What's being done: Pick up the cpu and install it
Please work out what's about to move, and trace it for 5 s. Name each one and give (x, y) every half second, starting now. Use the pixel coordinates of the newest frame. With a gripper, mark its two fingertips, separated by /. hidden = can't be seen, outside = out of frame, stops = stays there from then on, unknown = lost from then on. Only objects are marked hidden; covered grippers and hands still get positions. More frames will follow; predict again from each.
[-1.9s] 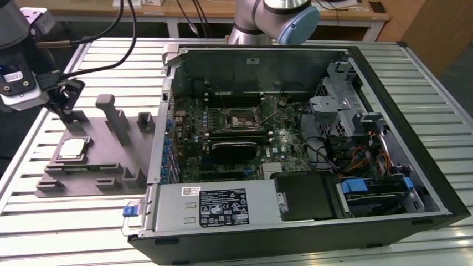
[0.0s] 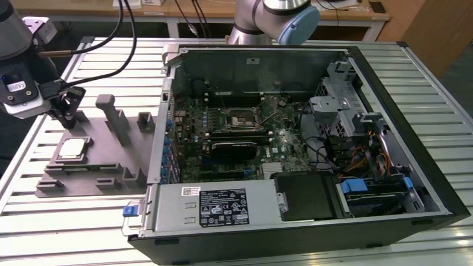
gripper: (75, 128)/(74, 128) (75, 129)/(74, 129) (75, 130)/(75, 130) (76, 132)/(75, 132) (76, 134)/(75, 134) (75, 136)/(74, 136) (73, 137)/(73, 137) (73, 139)/(73, 139) stops

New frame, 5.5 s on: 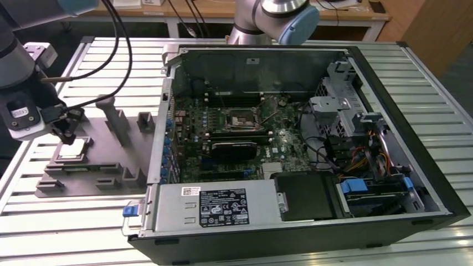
gripper: (74, 143)/(74, 143) (74, 145)/(74, 145) (74, 146)/(74, 146) (74, 148)/(74, 148) (73, 149)/(73, 149) (73, 149)/(72, 149) (73, 149)/(72, 149) (78, 149)/(67, 149) (82, 149)/(62, 148) stops

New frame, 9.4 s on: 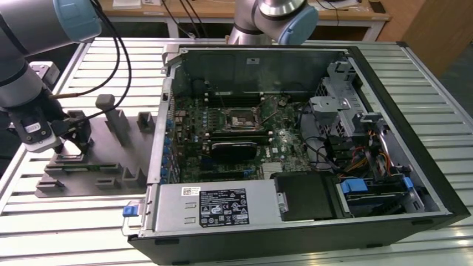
silver square CPU: (72, 148) (72, 148) (72, 148) (72, 147) (70, 146) (69, 144) (68, 143) (67, 142) (66, 141) stops
gripper: (87, 151)/(65, 152) (86, 151)/(66, 152) (86, 151)/(66, 152) (86, 151)/(65, 151) (85, 149)/(64, 150) (84, 148)/(63, 148) (83, 147)/(62, 148) (82, 146)/(61, 147) (82, 145)/(60, 146) stops

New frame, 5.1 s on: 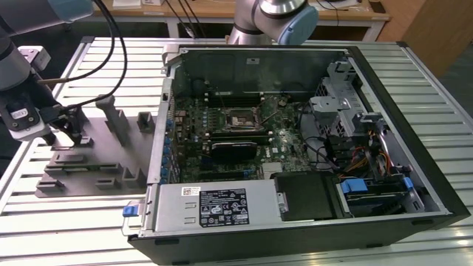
silver square CPU: (64, 138) (62, 137) (61, 135) (59, 134) (57, 131) (55, 129) (53, 127) (51, 125) (49, 123) (47, 120) (45, 118)
gripper: (80, 143)/(58, 143) (79, 142)/(57, 142) (78, 140)/(56, 141) (76, 138)/(54, 139) (75, 136)/(52, 136) (73, 134)/(50, 135) (72, 132)/(49, 133) (70, 130)/(47, 130) (68, 128)/(45, 128) (66, 125)/(43, 126) (64, 123)/(40, 123)

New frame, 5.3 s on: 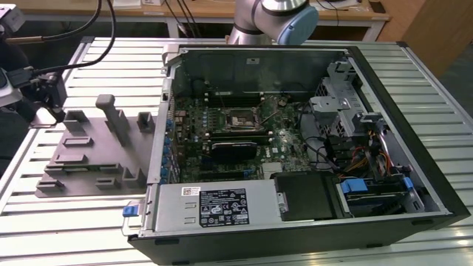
silver square CPU: (44, 116) (41, 113) (38, 110) (35, 107) (32, 104) (29, 100) (26, 97) (23, 94) (20, 91) (17, 88) (14, 85)
gripper: (63, 121)/(39, 121) (61, 118)/(36, 118) (58, 115)/(33, 115) (56, 112)/(31, 112) (53, 108)/(28, 109) (51, 105)/(25, 105) (49, 102)/(22, 102) (47, 99)/(19, 99) (44, 96)/(17, 96) (42, 93)/(14, 94) (40, 90)/(12, 91)

